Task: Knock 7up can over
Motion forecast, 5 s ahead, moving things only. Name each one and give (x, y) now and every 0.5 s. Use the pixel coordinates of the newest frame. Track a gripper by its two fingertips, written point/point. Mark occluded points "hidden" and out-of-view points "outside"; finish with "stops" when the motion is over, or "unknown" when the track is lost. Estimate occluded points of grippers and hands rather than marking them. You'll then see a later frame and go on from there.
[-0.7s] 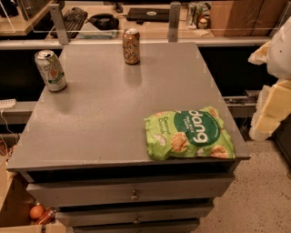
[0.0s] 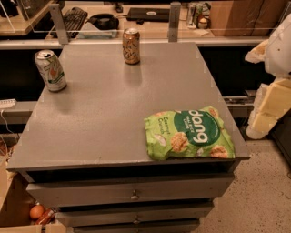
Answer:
white and green 7up can: (51, 71) (51, 71) (51, 71) (51, 71) (51, 71) (51, 71) (51, 71) (51, 71) (51, 71) (57, 67) (72, 58)
robot gripper with cream fingers: (254, 134)/(246, 58) (186, 120)/(183, 50) (117, 106)/(121, 42) (116, 104)/(119, 41) (113, 100)/(118, 38) (85, 88)/(96, 33) (66, 84)/(78, 37) (51, 85)/(63, 46) (42, 83)/(52, 55) (44, 77)/(52, 58) (62, 69)/(69, 50)

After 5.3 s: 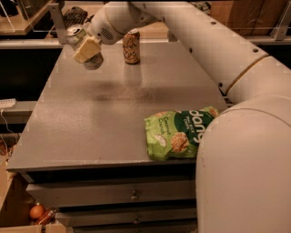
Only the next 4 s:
white and green 7up can: (85, 47) (96, 53) (107, 72) (108, 85) (105, 91) (103, 96) (99, 102) (96, 109) (96, 108)
robot gripper with cream fingers: (76, 60)/(82, 40) (90, 66)/(95, 46) (105, 85)/(107, 64) (106, 98)/(108, 77) (104, 106)/(105, 84) (102, 111)/(104, 84) (102, 116)/(104, 77) (114, 110)/(117, 67) (137, 100)/(135, 51)

